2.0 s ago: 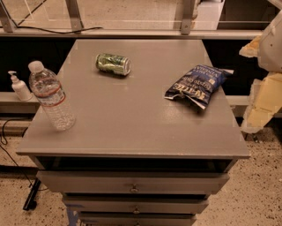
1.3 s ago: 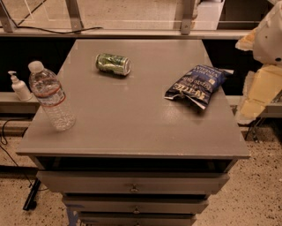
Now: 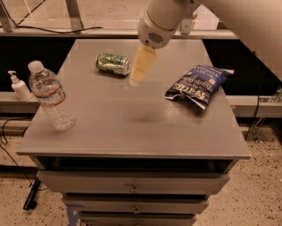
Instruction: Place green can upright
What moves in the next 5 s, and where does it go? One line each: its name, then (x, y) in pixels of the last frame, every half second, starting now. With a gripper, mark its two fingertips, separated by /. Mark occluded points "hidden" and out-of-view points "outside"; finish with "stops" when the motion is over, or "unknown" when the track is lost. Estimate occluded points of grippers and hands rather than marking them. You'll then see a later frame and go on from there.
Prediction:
green can: (113, 64) (113, 64) (113, 64) (113, 64) (113, 64) (115, 58) (118, 51) (123, 48) (124, 53) (117, 54) (114, 56)
robot gripper: (134, 84)/(142, 33) (121, 84)/(128, 37) (111, 85)/(118, 43) (108, 84)/(115, 47) (107, 80)/(113, 50) (111, 70)/(115, 50) (113, 62)/(118, 45) (116, 58)/(121, 41) (115, 62)/(120, 45) (107, 62)/(114, 46) (104, 64)/(111, 47)

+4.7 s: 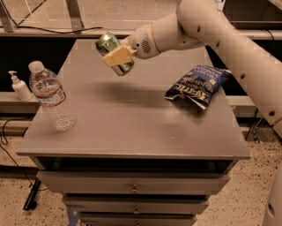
green can: (115, 54) (114, 57) (110, 54) (103, 51) (95, 53) (90, 57) (87, 61) (89, 64) (90, 64) (90, 64) (89, 66)
robot gripper: (105, 62)/(112, 46) (103, 65)/(111, 48) (100, 62)/(108, 45) (94, 59)/(102, 42) (86, 61)/(95, 44) (80, 64)/(89, 47) (78, 68)/(87, 51) (79, 70)/(88, 53) (81, 71)/(90, 54) (80, 73)/(91, 54) (85, 85)/(100, 56)

